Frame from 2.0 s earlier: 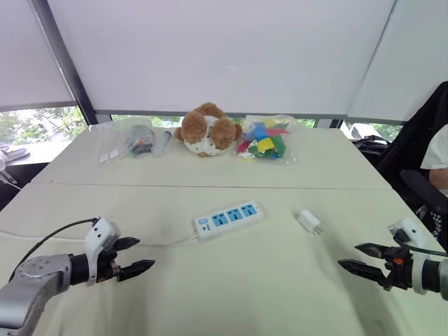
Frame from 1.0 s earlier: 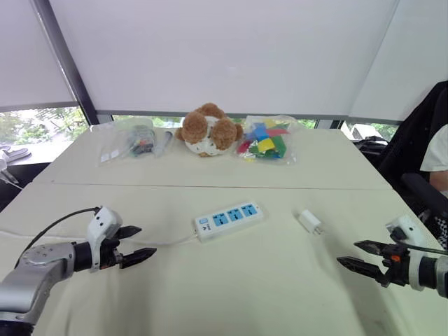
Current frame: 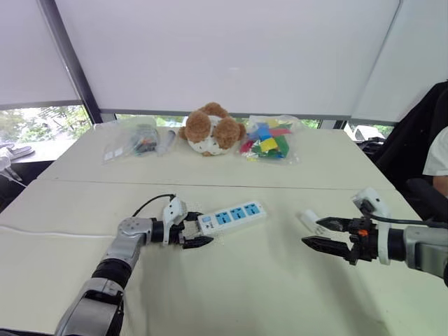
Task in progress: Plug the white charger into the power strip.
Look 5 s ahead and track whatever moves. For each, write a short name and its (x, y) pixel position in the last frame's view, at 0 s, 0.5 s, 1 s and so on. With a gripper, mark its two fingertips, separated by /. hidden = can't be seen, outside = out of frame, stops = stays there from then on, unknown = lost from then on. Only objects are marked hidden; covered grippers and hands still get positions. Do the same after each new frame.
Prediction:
white power strip: (232, 218) (235, 223) (241, 236) (244, 237) stops
white charger: (312, 222) (313, 222) (316, 223) (319, 223) (319, 223) (324, 233) (326, 237) (322, 238) (320, 236) (319, 235) (313, 231)
left gripper: (204, 214)/(214, 239) (206, 217)/(214, 241) (210, 225)/(214, 252) (213, 228)/(220, 255) (214, 230)/(222, 258) (216, 228)/(224, 255) stops
right gripper: (315, 222)/(301, 239) (318, 210)/(306, 223) (312, 203)/(308, 209) (314, 219)/(312, 226) (320, 220)/(316, 229) (327, 231)/(323, 242) (327, 231)/(327, 246) (321, 230)/(324, 248) (311, 227)/(316, 248) (309, 225)/(315, 248) (306, 221)/(312, 241)

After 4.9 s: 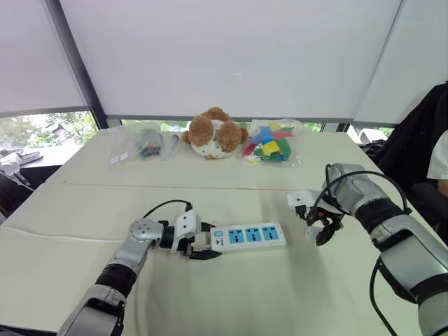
white power strip: (248, 237) (245, 235) (242, 232) (240, 232) (237, 232) (234, 234) (230, 237) (227, 242) (223, 248) stops
white charger: (318, 234) (294, 215) (281, 201) (267, 212) (262, 217) (258, 219) (254, 224) (250, 229) (246, 234) (245, 238) (247, 239)
left gripper: (216, 227)/(222, 253) (214, 225)/(220, 251) (213, 220)/(216, 246) (212, 218)/(213, 244) (209, 218)/(209, 244) (206, 220)/(207, 246) (202, 223)/(203, 250) (198, 229)/(199, 256) (194, 234)/(195, 262) stops
right gripper: (309, 225)/(317, 246) (290, 208)/(292, 222) (278, 194)/(273, 201) (263, 205)/(258, 213) (259, 209)/(253, 219) (256, 211)/(249, 221) (251, 215)/(246, 226) (248, 221)/(243, 233) (244, 226)/(239, 239) (243, 229)/(239, 244) (245, 230)/(241, 245)

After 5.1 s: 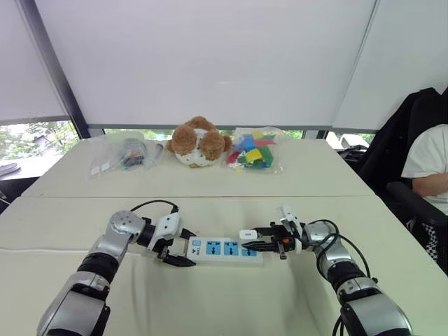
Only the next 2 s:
white power strip: (225, 251) (225, 252) (229, 250) (237, 246) (233, 239)
white charger: (248, 239) (249, 241) (254, 240) (262, 237) (255, 227)
left gripper: (197, 236)/(196, 264) (197, 237)/(197, 265) (201, 234)/(201, 263) (209, 230)/(209, 258) (206, 225)/(208, 253)
right gripper: (246, 230)/(242, 245) (246, 232)/(242, 246) (252, 232)/(246, 262) (253, 224)/(253, 248) (318, 231)/(314, 255)

